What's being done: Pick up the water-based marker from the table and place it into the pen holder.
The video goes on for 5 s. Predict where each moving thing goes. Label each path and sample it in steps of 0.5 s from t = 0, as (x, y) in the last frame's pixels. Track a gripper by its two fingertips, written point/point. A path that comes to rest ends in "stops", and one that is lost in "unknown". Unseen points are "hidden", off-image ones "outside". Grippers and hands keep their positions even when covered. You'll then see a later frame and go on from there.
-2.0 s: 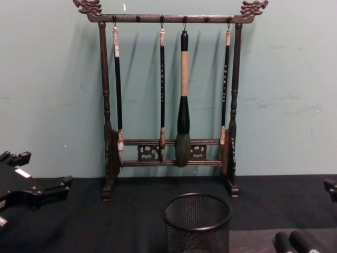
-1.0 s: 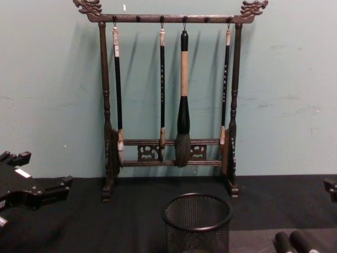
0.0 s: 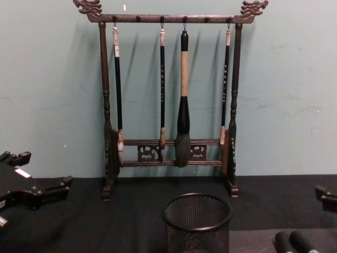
black-capped marker: (314, 252) (314, 252) (314, 252) (314, 252) (314, 252) (314, 252) (314, 252) (314, 252) (314, 252) (317, 252) (321, 252)
robot's right gripper: (321, 191)/outside (333, 208)/outside (329, 245)/outside outside outside outside outside outside outside outside outside

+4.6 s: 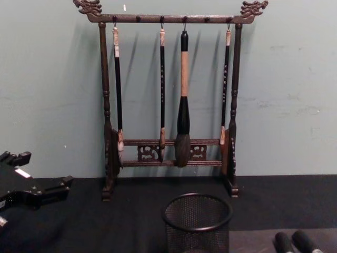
black-capped marker: (318, 252) (322, 252) (325, 249) (320, 224) (303, 186) (262, 165) (223, 149) (190, 151) (174, 156) (171, 162) (172, 179)
robot's right gripper: outside outside outside (321, 225)/(328, 221) (305, 182)/(312, 179) (263, 162)/(270, 158) (220, 151)/(227, 146) (193, 152)/(200, 147) (173, 157)/(180, 152) (171, 164)/(178, 159) (171, 165)/(178, 161)

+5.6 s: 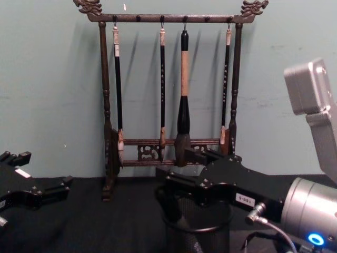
robot's right gripper: (160, 171)/(185, 154) (156, 175)/(190, 151) (183, 170)/(218, 149) (229, 174)/(269, 156) (260, 195)/(303, 179) (267, 228)/(311, 212) outside/(317, 240) outside outside outside outside

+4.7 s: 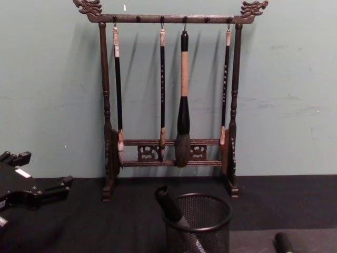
black-capped marker: (289, 252) (289, 252) (281, 252) (284, 252) (269, 193) (247, 160) (212, 155) (187, 158) (177, 173) (184, 216) (185, 218)
robot's right gripper: outside outside outside outside (268, 200)/(276, 196) (245, 165)/(253, 161) (213, 153)/(221, 149) (185, 165)/(194, 160) (175, 169)/(183, 164) (166, 173)/(191, 158) (160, 177)/(199, 155)

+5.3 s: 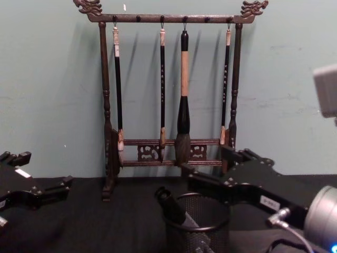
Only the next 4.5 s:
robot's right gripper: (182, 171)/(221, 152) (224, 168)/(265, 153) (247, 186)/(287, 174) (244, 205)/(283, 192) (245, 210)/(284, 198) stops

